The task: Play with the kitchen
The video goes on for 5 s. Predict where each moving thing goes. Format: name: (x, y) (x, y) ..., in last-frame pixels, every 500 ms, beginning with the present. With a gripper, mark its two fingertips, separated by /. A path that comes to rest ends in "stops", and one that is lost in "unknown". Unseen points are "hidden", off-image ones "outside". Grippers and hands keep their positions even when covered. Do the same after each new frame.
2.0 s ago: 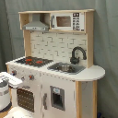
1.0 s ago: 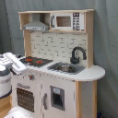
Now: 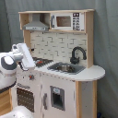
gripper: (35, 50)/(39, 59) (41, 48)/(44, 58) (48, 47)/(50, 57) (52, 46)/(52, 57) (55, 46)/(54, 57) (59, 47)/(57, 57) (63, 50)/(60, 59) (63, 53)/(61, 62) (62, 56)/(60, 64) (61, 59)/(60, 66) (62, 64)/(61, 70)

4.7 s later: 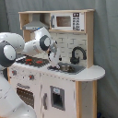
small silver metal pot: (65, 69) (65, 69) (65, 69) (65, 69) (65, 69) (65, 69) (64, 69) (62, 68) (61, 67) (56, 63) (51, 58)
gripper: (61, 61)/(60, 67) (62, 64)/(61, 69) (62, 63)/(62, 68) (64, 66)/(64, 70) (65, 67)/(66, 71) (64, 69)/(66, 72) (62, 70)/(64, 73) (62, 73)/(62, 73) (62, 70)/(62, 70) (60, 64)/(60, 64) (53, 60)/(53, 60)

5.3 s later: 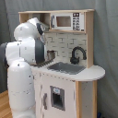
gripper: (48, 58)/(48, 58) (40, 57)/(40, 57) (33, 56)/(33, 56) (30, 55)/(30, 55) (33, 59)/(33, 59) (34, 60)/(34, 60) stops

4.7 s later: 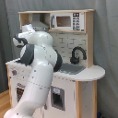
gripper: (35, 60)/(35, 60) (35, 60)/(35, 60) (35, 59)/(35, 59) (35, 58)/(35, 58) (35, 57)/(35, 57) (35, 56)/(35, 56) (32, 57)/(32, 57) (27, 59)/(27, 59) (28, 58)/(28, 58) (29, 53)/(27, 57) (25, 42)/(24, 47)

